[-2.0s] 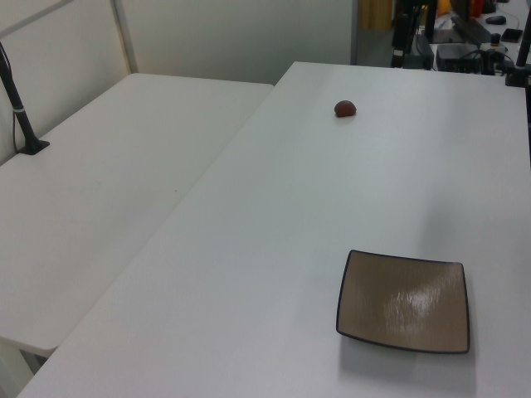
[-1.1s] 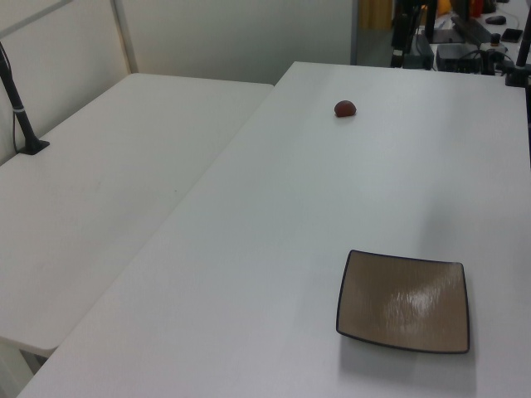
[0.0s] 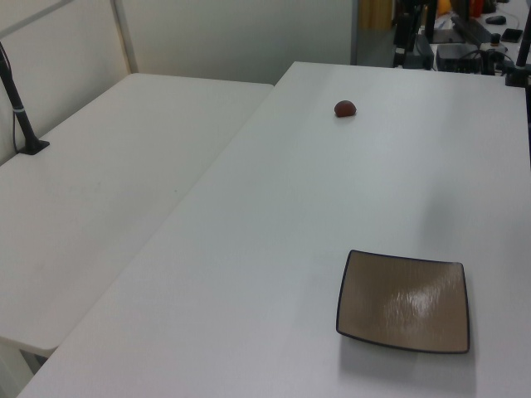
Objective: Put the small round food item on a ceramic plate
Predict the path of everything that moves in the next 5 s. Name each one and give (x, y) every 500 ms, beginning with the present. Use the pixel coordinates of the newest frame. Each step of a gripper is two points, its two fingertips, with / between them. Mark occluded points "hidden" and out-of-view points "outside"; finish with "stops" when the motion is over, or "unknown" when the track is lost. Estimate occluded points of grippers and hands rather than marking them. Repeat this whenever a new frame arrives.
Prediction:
gripper: (408, 52)/(399, 65) (399, 46)/(390, 59) (383, 44)/(371, 57) (370, 44)/(361, 60) (358, 64)/(354, 81) (352, 83)/(348, 100) (348, 90)/(344, 107) (347, 91)/(344, 109) (349, 93)/(345, 111) (349, 94)/(345, 112) (346, 98)/(343, 113)

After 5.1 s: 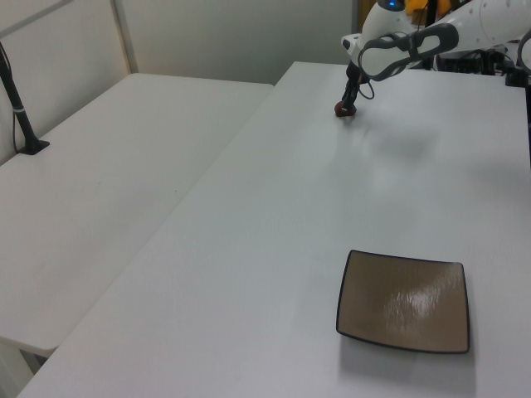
small reddish-brown round food item: (345, 109) (345, 108) (349, 83) (374, 57) (400, 70) (412, 144) (409, 222) (398, 284) (398, 304) (402, 308) (402, 308)
gripper: (346, 100)/(343, 113) (344, 105)/(343, 112) (345, 81)/(344, 88) (374, 50)/(375, 56) (394, 67)/(396, 73) (410, 136)/(411, 144) (405, 230)/(405, 243) (393, 279)/(392, 294) (393, 296)/(392, 313) (389, 246)/(378, 281) (411, 107)/(386, 125)

